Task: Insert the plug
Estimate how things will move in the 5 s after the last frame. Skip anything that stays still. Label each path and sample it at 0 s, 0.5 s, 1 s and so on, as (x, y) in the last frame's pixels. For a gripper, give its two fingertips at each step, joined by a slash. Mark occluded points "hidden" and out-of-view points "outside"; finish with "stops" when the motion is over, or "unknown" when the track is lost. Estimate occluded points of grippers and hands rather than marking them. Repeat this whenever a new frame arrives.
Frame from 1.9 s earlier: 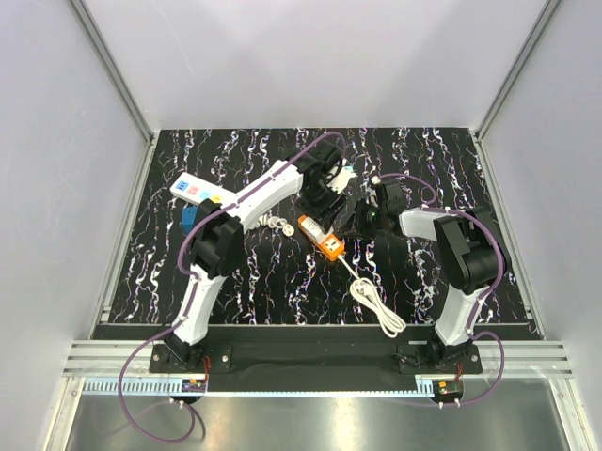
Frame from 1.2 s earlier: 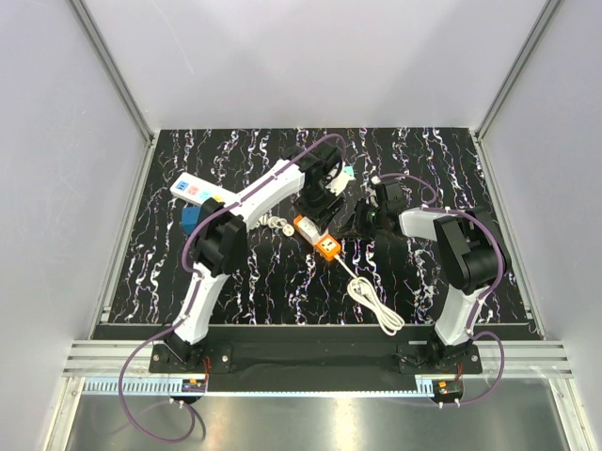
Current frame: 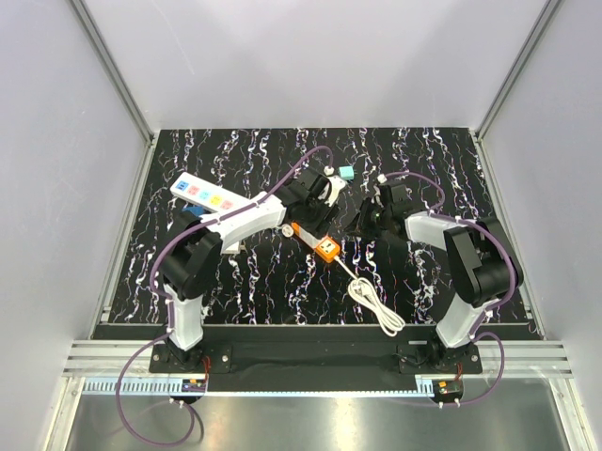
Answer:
orange power strip: (315, 241) (315, 242) (314, 242) (314, 242) (314, 242) (314, 242) (314, 242) (328, 237) (367, 223) (386, 217) (386, 217)
white cube adapter: (311, 232) (311, 234) (311, 235) (311, 235) (311, 235) (311, 235) (311, 235) (326, 230) (366, 215) (386, 207) (387, 207)
robot's left gripper: (310, 225)/(324, 236) (307, 226)/(324, 238) (293, 202)/(319, 215) (233, 190)/(265, 193) (223, 188)/(255, 187) (228, 189)/(258, 189) (195, 186)/(226, 172) (166, 185)/(194, 163) (146, 202)/(173, 180) (174, 236)/(204, 228) (184, 231)/(212, 224)
robot's right gripper: (345, 231)/(348, 232) (346, 230)/(354, 233) (352, 218)/(354, 219) (315, 227)/(316, 227) (316, 225)/(333, 225) (325, 256)/(346, 246) (319, 256)/(337, 245) (322, 252)/(337, 245) (359, 233)/(375, 234) (374, 223)/(398, 227) (372, 198)/(402, 202)

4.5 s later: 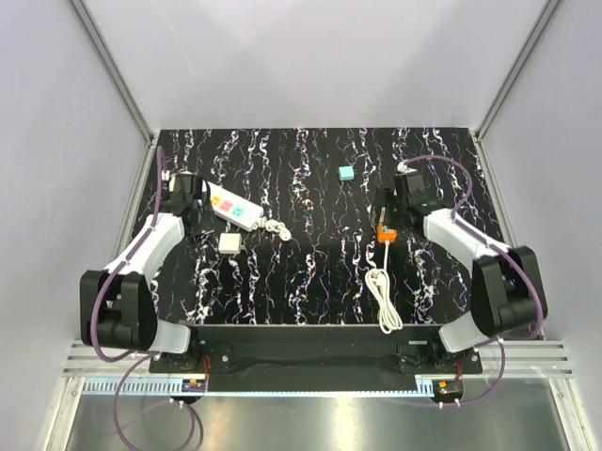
blue cube adapter: hidden (195, 221) (195, 221) hidden (293, 220) (302, 232) (300, 230) (298, 224) (300, 212) (302, 207) (280, 187)
robot's left gripper: (174, 235)/(204, 227) (184, 231)/(212, 225) (183, 231)/(206, 226) (191, 219)/(211, 217) (288, 220)/(292, 235) (300, 233)/(298, 249) (299, 233)/(298, 249) (298, 227)/(299, 240) (301, 211)/(304, 224) (305, 204)/(307, 215) (301, 198)/(305, 207)
robot's right gripper: (373, 221)/(398, 225) (373, 198)/(402, 201) (375, 197)/(405, 200) (362, 200)/(388, 200) (339, 229)/(349, 215) (318, 247)/(321, 228) (305, 235)/(308, 224) (303, 225)/(305, 214) (305, 212)/(308, 203) (309, 208)/(311, 201) (310, 209)/(313, 200)

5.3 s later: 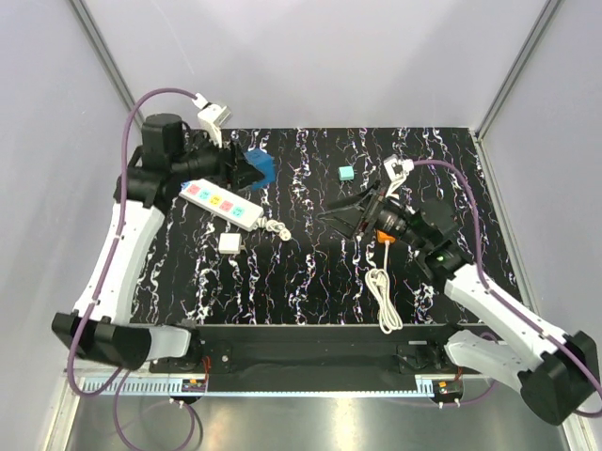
blue cube adapter: (258, 169) (226, 182) (203, 192) (208, 195) (209, 195) (206, 195) (205, 195) (220, 185) (264, 189) (287, 195) (288, 198)
robot's left gripper: (250, 166)/(265, 174) (206, 179)/(223, 188) (197, 189)/(213, 197) (201, 194)/(216, 201) (202, 193)/(217, 200) (200, 193)/(215, 201) (198, 192)/(213, 200) (209, 185)/(224, 194) (259, 182)/(268, 189) (285, 194)/(289, 200) (289, 198)/(292, 203)
robot's right gripper: (318, 215)/(328, 204) (320, 228)/(337, 219) (314, 236)/(330, 228) (311, 236)/(327, 228) (310, 237)/(327, 229) (309, 239)/(326, 231) (308, 239)/(324, 232) (304, 233)/(320, 226) (306, 226)/(320, 199) (289, 217)/(298, 177) (284, 211)/(286, 188)

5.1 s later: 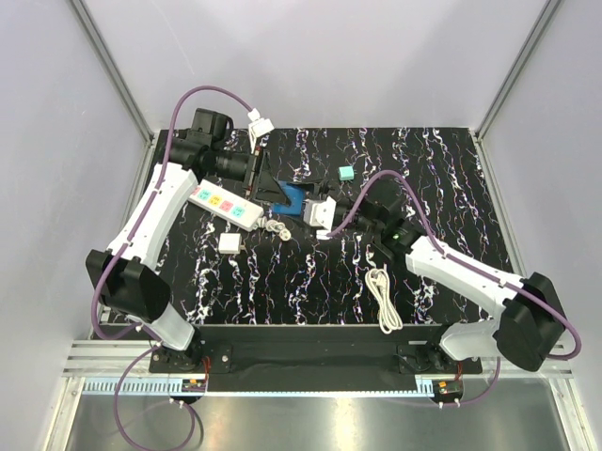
blue cube adapter: (288, 198) (292, 189) (273, 182) (223, 175) (212, 192) (208, 193) (210, 193) (211, 194) (210, 195) (209, 201) (209, 202)
robot's left gripper: (288, 196)/(292, 201) (291, 186)/(297, 190) (268, 178)/(277, 183) (216, 174)/(232, 182) (206, 189)/(221, 196) (203, 190)/(217, 197) (204, 188)/(218, 195) (205, 190)/(220, 197) (207, 190)/(221, 197) (204, 198)/(219, 204) (203, 199)/(219, 203)
robot's right gripper: (283, 210)/(287, 184) (283, 199)/(293, 174) (291, 220)/(307, 186) (320, 248)/(337, 217) (320, 249)/(339, 219) (320, 249)/(339, 219) (321, 248)/(340, 219) (321, 247)/(341, 218) (321, 248)/(341, 219) (322, 249)/(341, 219) (327, 245)/(347, 216)

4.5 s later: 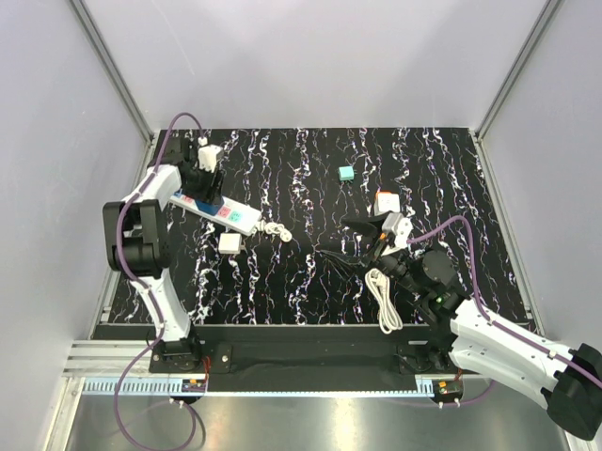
small flat white charger: (229, 243) (229, 243) (229, 243) (229, 243) (229, 243) (229, 243) (229, 243) (226, 245) (223, 247) (220, 249) (228, 256)
robot's left gripper: (204, 199)/(219, 204) (203, 199)/(219, 203) (193, 197)/(220, 201) (166, 167)/(198, 158) (182, 213)/(208, 196) (185, 215)/(210, 199) (185, 212)/(211, 198) (182, 210)/(208, 196) (174, 207)/(200, 190) (169, 205)/(196, 189) (177, 208)/(203, 196)
robot's right gripper: (322, 249)/(341, 219) (327, 245)/(348, 216) (326, 229)/(351, 207) (299, 205)/(320, 204) (246, 242)/(261, 242) (234, 248)/(249, 238) (236, 260)/(249, 242) (232, 260)/(240, 237) (225, 261)/(231, 238) (226, 256)/(228, 247) (238, 263)/(239, 257)

